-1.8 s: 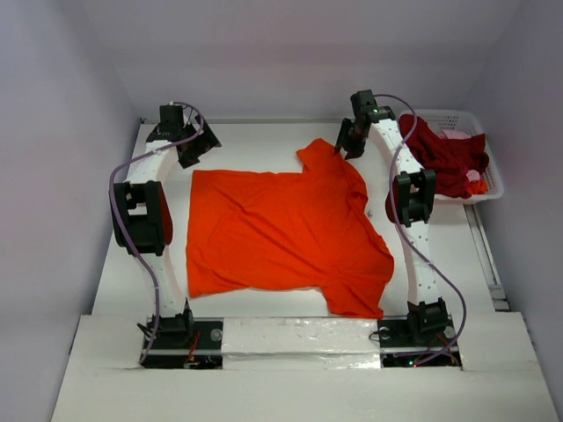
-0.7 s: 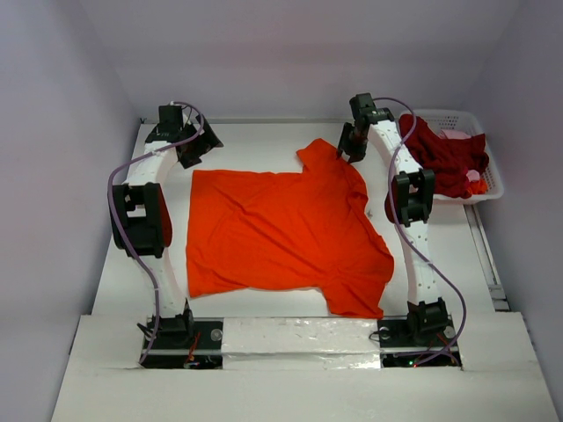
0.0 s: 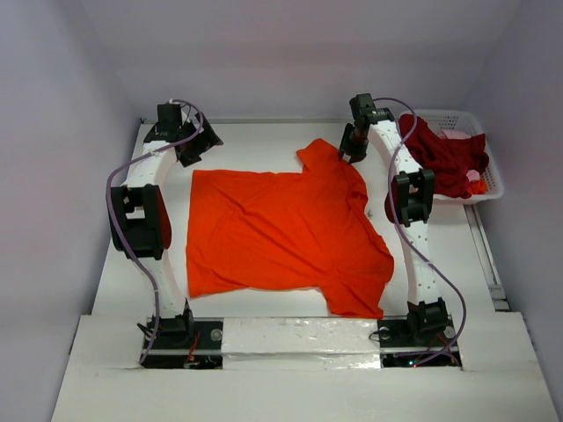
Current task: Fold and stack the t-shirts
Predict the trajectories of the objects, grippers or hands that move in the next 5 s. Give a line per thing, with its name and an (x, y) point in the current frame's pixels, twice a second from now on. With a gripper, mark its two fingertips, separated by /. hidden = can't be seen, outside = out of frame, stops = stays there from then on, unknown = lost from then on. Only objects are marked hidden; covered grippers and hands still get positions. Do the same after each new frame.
left gripper: (185, 167)/(223, 143) (201, 180)/(224, 166) (217, 193)/(224, 189) (229, 221)/(234, 219) (246, 240)/(250, 239) (256, 252)/(260, 250) (245, 268)/(249, 266) (240, 262)/(244, 260) (236, 269)/(240, 268) (233, 277)/(238, 276) (216, 216)/(254, 199)
right gripper: (340, 158)/(349, 163) (341, 185)/(348, 187) (343, 211)/(347, 212) (341, 235)/(344, 236) (333, 254)/(337, 255) (324, 265)/(328, 266) (334, 274)/(337, 275) (337, 279)/(340, 280) (338, 282)/(342, 283) (344, 286)/(347, 287) (315, 202)/(344, 205)

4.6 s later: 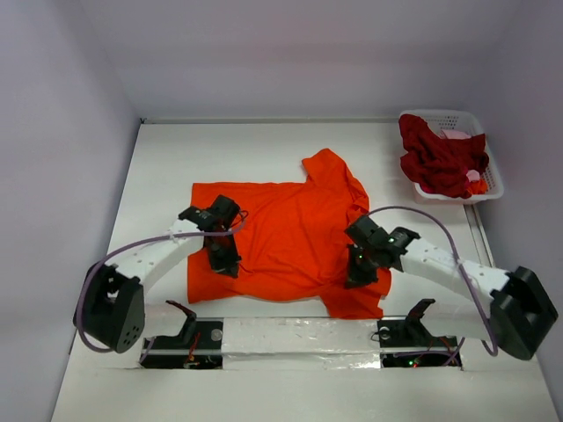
left gripper: (233, 278)/(238, 277) (211, 200)/(258, 179) (180, 169)/(212, 148) (178, 170)/(212, 148) (176, 172)/(213, 149) (175, 173)/(214, 149) (175, 172)/(215, 147) (175, 170)/(215, 144) (174, 167)/(214, 142) (172, 168)/(211, 142) (169, 175)/(207, 150)
right gripper: (345, 287)/(348, 288) (308, 180)/(343, 184) (341, 132)/(362, 140) (331, 141)/(349, 149) (325, 146)/(341, 154) (326, 150)/(341, 158) (333, 154)/(348, 161) (339, 158)/(352, 163) (339, 161)/(351, 166) (342, 163)/(346, 165) (342, 164)/(346, 165)

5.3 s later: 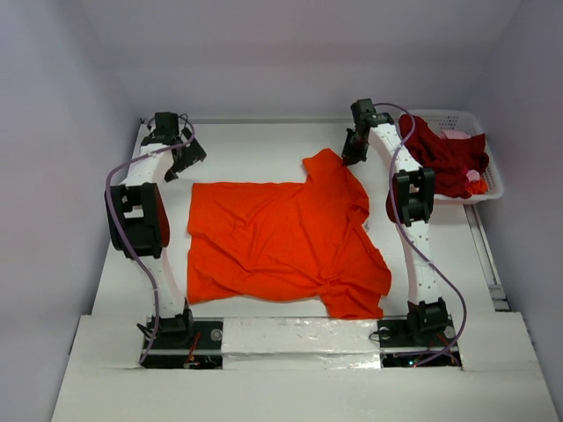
left gripper: (167, 182)/(205, 158) (173, 197)/(203, 178) (181, 197)/(205, 181) (187, 192)/(202, 182) (188, 190)/(201, 182) (188, 189)/(201, 181) (187, 191)/(201, 182) (191, 192)/(198, 186) stops

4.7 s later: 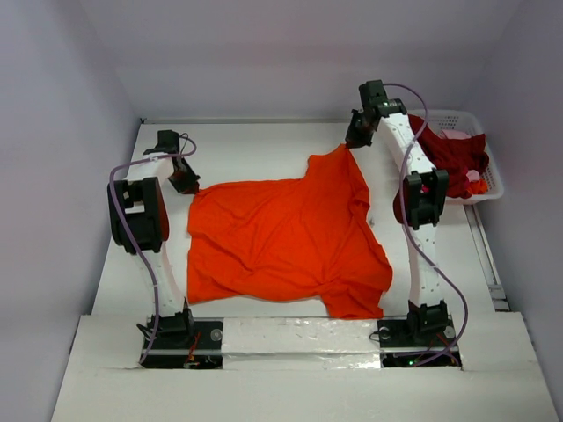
orange t-shirt: (293, 237) (291, 240) (289, 241) (289, 243) (289, 248) (291, 251) (291, 251) (291, 253) (291, 254) stops
left gripper: (194, 193)/(198, 191) (191, 186)/(194, 184) (188, 181)/(192, 178) (187, 187)/(191, 184) (187, 196)/(191, 193) (186, 202)/(190, 200) (186, 202)/(189, 200) (185, 205)/(188, 202) (183, 208)/(187, 205) (184, 213)/(187, 210) (187, 220)/(191, 218)
right gripper: (345, 146)/(348, 148) (342, 163)/(346, 164) (339, 175)/(342, 177) (342, 187)/(346, 189) (354, 200)/(357, 201) (365, 202)/(369, 204) (372, 204)/(376, 206) (374, 208)/(377, 210) (375, 213)/(379, 215) (375, 221)/(379, 223) (373, 226)/(377, 228)

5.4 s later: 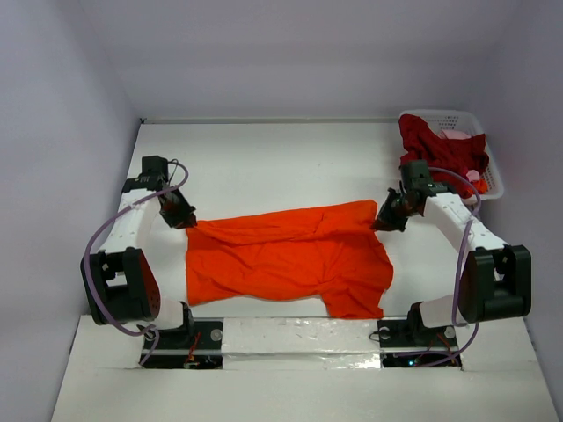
left gripper: (192, 227)/(195, 224) (191, 234)/(198, 231) (191, 242)/(200, 237) (176, 237)/(200, 222) (162, 232)/(201, 207) (210, 222)/(220, 215) (221, 238)/(244, 226) (223, 238)/(246, 225) (225, 234)/(247, 223) stops
right gripper: (371, 228)/(375, 229) (372, 236)/(376, 238) (373, 244)/(376, 246) (378, 229)/(382, 232) (383, 215)/(388, 218) (347, 215)/(352, 216) (320, 231)/(330, 232) (322, 225)/(331, 226) stops

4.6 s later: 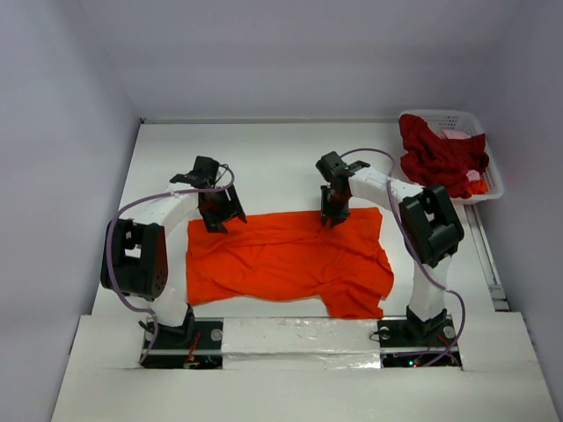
left gripper: (225, 233)/(246, 222) (225, 231)/(246, 221) (224, 229)/(245, 220) (223, 217)/(245, 207) (224, 216)/(246, 206) (224, 215)/(246, 205) (218, 214)/(241, 205) (220, 222)/(238, 215) (223, 225)/(241, 218) (226, 227)/(244, 220) (227, 231)/(239, 226)
right gripper: (323, 226)/(331, 227) (327, 222)/(332, 223) (330, 215)/(333, 215) (338, 240)/(341, 241) (337, 254)/(340, 254) (334, 267)/(342, 268) (325, 236)/(343, 238) (320, 220)/(324, 221) (330, 219)/(333, 220) (337, 225)/(340, 225) (339, 233)/(342, 233)

